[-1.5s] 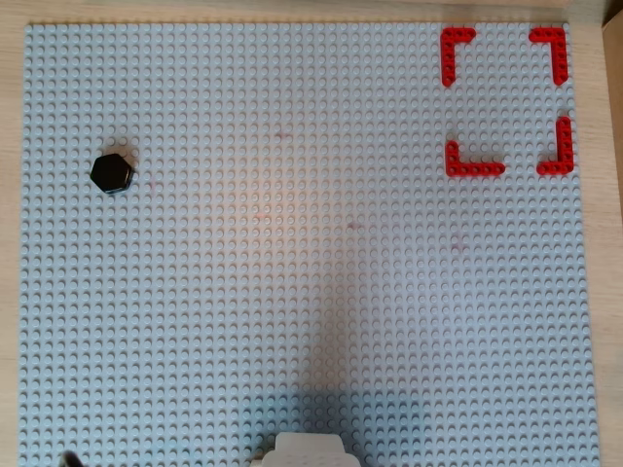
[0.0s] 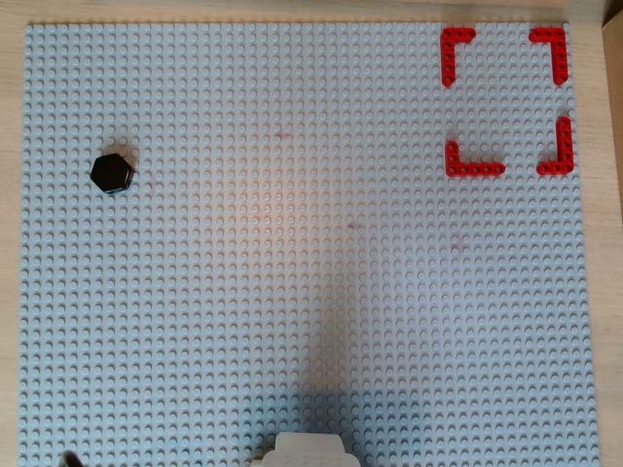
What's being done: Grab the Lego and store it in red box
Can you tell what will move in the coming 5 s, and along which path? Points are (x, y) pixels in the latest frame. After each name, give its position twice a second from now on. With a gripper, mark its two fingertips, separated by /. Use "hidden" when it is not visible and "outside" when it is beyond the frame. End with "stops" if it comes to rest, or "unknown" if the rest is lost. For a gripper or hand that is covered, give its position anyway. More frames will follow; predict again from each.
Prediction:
black hexagonal Lego piece: (112, 173) hidden hidden hidden hidden hidden hidden hidden (110, 174) (103, 181) (98, 185)
white robot gripper: outside outside outside (128, 251)/(148, 239) (105, 217)/(128, 202) (84, 187)/(114, 166) (76, 169)/(119, 142) (73, 183)/(120, 153) (71, 195)/(120, 163) (78, 196)/(118, 168) (135, 187)/(174, 166)

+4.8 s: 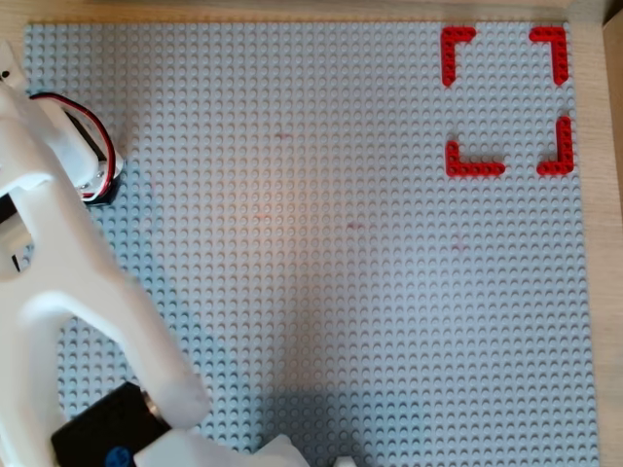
black hexagonal Lego piece: (98, 185) hidden hidden hidden hidden hidden (513, 136) stops
white robot gripper: (82, 197)/(117, 171) (216, 171)/(259, 159) (350, 146)/(402, 146) (461, 126)/(517, 137) (477, 122)/(523, 140) (493, 119)/(528, 142) (499, 115)/(534, 144) (494, 113)/(537, 144) outside outside outside

